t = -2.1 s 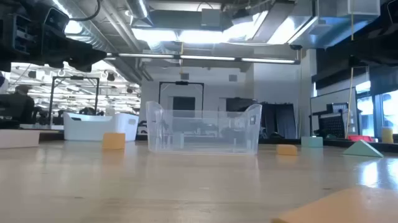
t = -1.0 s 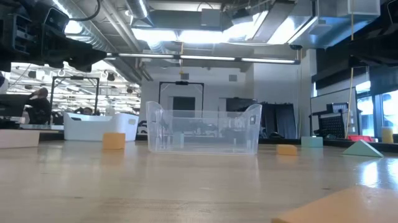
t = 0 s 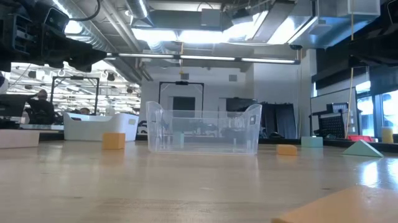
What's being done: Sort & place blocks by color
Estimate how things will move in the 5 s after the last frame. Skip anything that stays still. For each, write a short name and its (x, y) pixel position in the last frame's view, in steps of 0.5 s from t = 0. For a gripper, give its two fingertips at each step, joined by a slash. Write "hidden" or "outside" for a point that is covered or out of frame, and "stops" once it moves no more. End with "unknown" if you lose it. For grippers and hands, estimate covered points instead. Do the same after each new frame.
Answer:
orange cube: (114, 141) (114, 141) (114, 141) (114, 141) (114, 141) (114, 141) (114, 141) (114, 141) (114, 141) (112, 139) (113, 125)
robot's left gripper: (104, 55)/(90, 47) (106, 55)/(94, 47) (101, 38)/(95, 25) (105, 67)/(99, 55) (103, 76)/(95, 65) (113, 78)/(109, 68) (116, 99)/(105, 95) (118, 126)/(107, 127) (119, 143)/(108, 146) (111, 151)/(105, 153) (125, 110)/(124, 109)

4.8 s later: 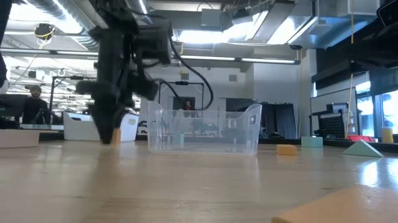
orange cube: (111, 136) (116, 109) (121, 81) hidden hidden hidden hidden hidden hidden hidden hidden
robot's left gripper: (116, 138)/(112, 139) (131, 84)/(134, 83) (120, 88)/(126, 88) (109, 116)/(116, 116) (109, 121)/(120, 122) (120, 113)/(130, 112) (145, 68)/(154, 64) (152, 56)/(160, 49) (154, 36)/(161, 26) (155, 23)/(159, 10) (148, 5)/outside
robot's right gripper: (341, 47)/(339, 47) (343, 48)/(342, 48) (341, 26)/(340, 27) (338, 25)/(337, 26) (337, 23)/(336, 24) (337, 22)/(336, 23) (329, 23)/(328, 25) (326, 10)/(319, 24) (354, 10)/(348, 25) (361, 53)/(369, 58) (366, 113)/(370, 112)

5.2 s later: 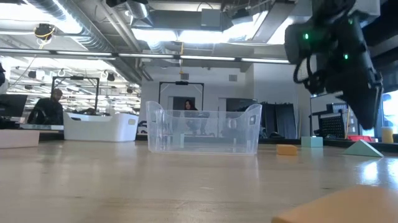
teal triangular block: (362, 149) (361, 149) (360, 149) (324, 119) (253, 64) (211, 88) (210, 117) (212, 135) (213, 143) stops
robot's left gripper: (147, 2)/outside (149, 1)/outside (149, 1)/outside (149, 1)/outside (149, 1)/outside (149, 1)/outside (135, 10)/outside (135, 9)/outside (130, 20)/(134, 8) (141, 41)/(150, 34) (165, 87)/(174, 82)
robot's right gripper: (372, 129)/(376, 126) (364, 150)/(368, 147) (360, 154)/(363, 153) (323, 120)/(325, 121) (243, 48)/(244, 54) (207, 90)/(208, 94) (209, 119)/(208, 122) (211, 129)/(209, 132) (209, 73)/(206, 81) (219, 10)/(218, 18) outside

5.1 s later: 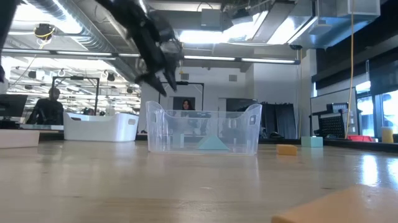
robot's left gripper: (168, 97)/(177, 92) (170, 125)/(179, 122) (173, 129)/(182, 126) (173, 138)/(183, 136) (174, 139)/(180, 137) (178, 136)/(180, 135) (178, 110)/(179, 109) (176, 111)/(179, 109) (180, 109)/(184, 106) (188, 100)/(192, 95) (193, 91)/(196, 88)
robot's right gripper: outside outside/(247, 3) outside/(247, 4) outside/(247, 4) outside/(247, 4) outside/(247, 4) outside/(248, 5) outside/(248, 5) outside/(245, 3) stops

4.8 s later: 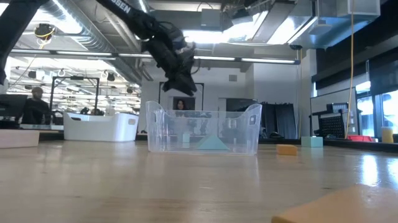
teal cube: (183, 139) (183, 139) (183, 139) (181, 139) (176, 139) (173, 139) (173, 139) (172, 139) (172, 126) (180, 86) (185, 95)
robot's left gripper: (193, 93)/(196, 89) (193, 89)/(193, 88) (186, 110)/(179, 114) (189, 126)/(180, 132) (183, 136)/(173, 140) (174, 140)/(166, 142) (176, 140)/(169, 142) (174, 141)/(170, 142) (168, 128)/(165, 128) (183, 91)/(180, 88) (188, 104)/(182, 101)
robot's right gripper: outside/(245, 3) outside/(245, 3) outside/(245, 3) outside/(245, 3) outside/(244, 3) outside/(244, 3) outside/(244, 3) outside/(244, 3) outside/(244, 2) outside outside

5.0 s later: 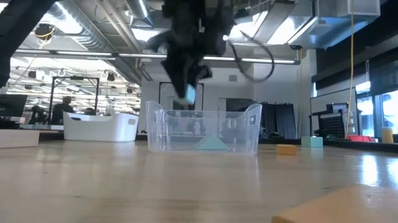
teal cube: (185, 95) (181, 124) (173, 139) stops
robot's left gripper: (188, 104)/(182, 101) (187, 128)/(180, 127) (189, 124)/(182, 122) (190, 93)/(186, 89) (189, 61)/(186, 55) (185, 57)/(184, 52) (185, 57)/(184, 52) (185, 57)/(185, 52) (184, 58)/(184, 53) (179, 61)/(179, 57) (178, 61)/(179, 57)
robot's right gripper: outside outside outside (272, 1)/(274, 8) (286, 48)/(291, 51) (306, 94)/(306, 94) (317, 116)/(315, 115) (316, 132)/(311, 130) (317, 134)/(310, 132) (313, 138)/(306, 137) (311, 139)/(303, 139)

